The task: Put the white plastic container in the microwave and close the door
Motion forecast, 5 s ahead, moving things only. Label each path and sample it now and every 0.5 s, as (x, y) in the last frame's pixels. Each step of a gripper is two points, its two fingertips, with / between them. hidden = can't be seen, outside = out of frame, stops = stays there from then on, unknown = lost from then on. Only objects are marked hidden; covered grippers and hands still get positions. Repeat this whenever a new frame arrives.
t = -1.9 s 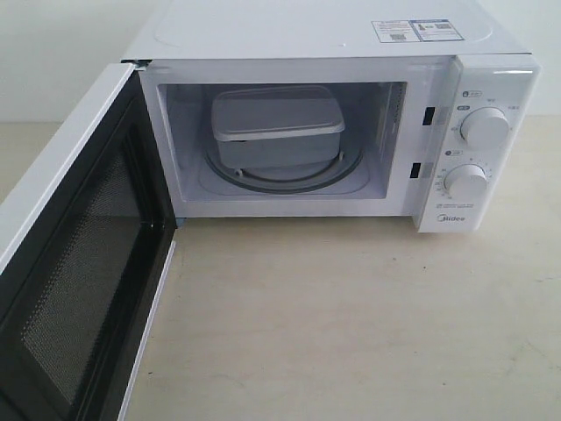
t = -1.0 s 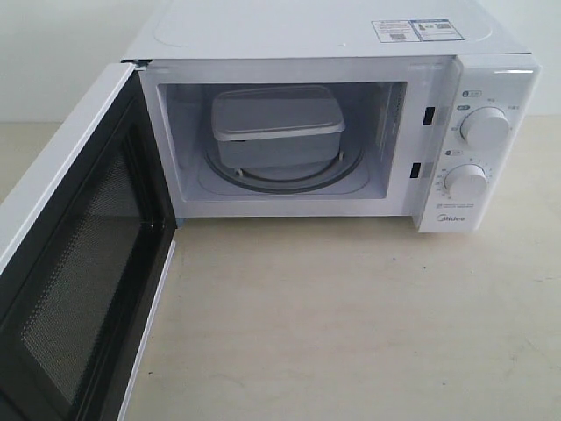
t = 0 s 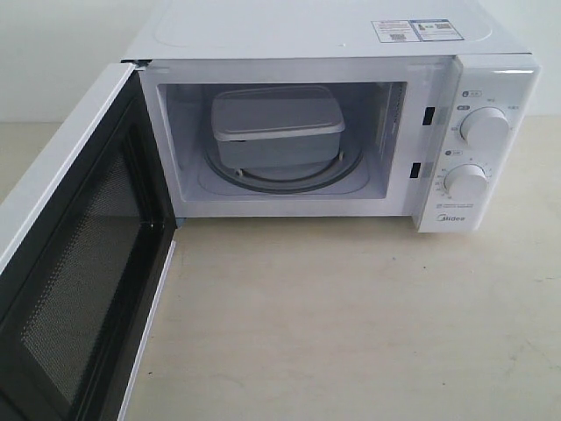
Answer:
white microwave door: (68, 274) (68, 274) (91, 279) (184, 275) (264, 246) (277, 217) (291, 189) (296, 178) stops
robot's left gripper: outside outside (15, 235)/(18, 236) (119, 244)/(122, 245) (207, 157)/(210, 158) (220, 89)/(223, 90) (216, 81)/(219, 82) (202, 98)/(205, 99) (190, 72)/(193, 74) (188, 66)/(191, 67) (193, 62)/(196, 63)

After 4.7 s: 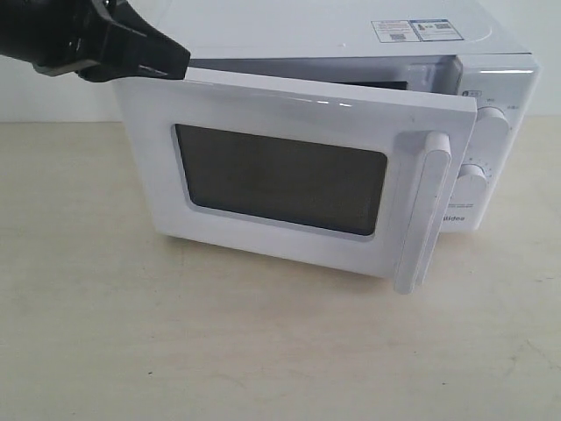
white microwave door: (296, 179) (296, 179) (296, 179) (296, 179) (296, 179) (296, 179) (296, 179) (296, 179) (294, 167) (292, 160) (291, 157)
robot's left gripper: (188, 66)/(191, 67) (199, 55)/(202, 56) (205, 43)/(208, 43) (205, 42)/(208, 42) stops
robot's right gripper: outside outside (556, 17)/(556, 17) (524, 36)/(524, 36) outside outside outside (436, 114)/(436, 114) (431, 101)/(431, 101) (438, 77)/(438, 77) (440, 69)/(440, 69)

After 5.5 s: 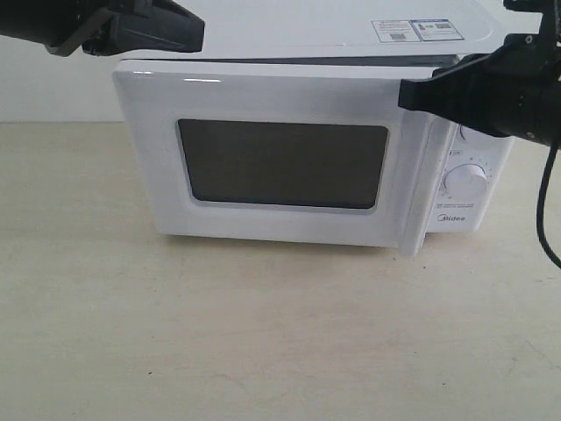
robot's left gripper: (204, 38)/(207, 38) (204, 38)/(207, 38) (203, 36)/(206, 36) (202, 33)/(205, 33) outside outside outside outside outside outside outside
robot's right gripper: (438, 76)/(438, 76) (438, 82)/(438, 82) (438, 78)/(438, 78) (457, 49)/(457, 49) outside outside outside stops

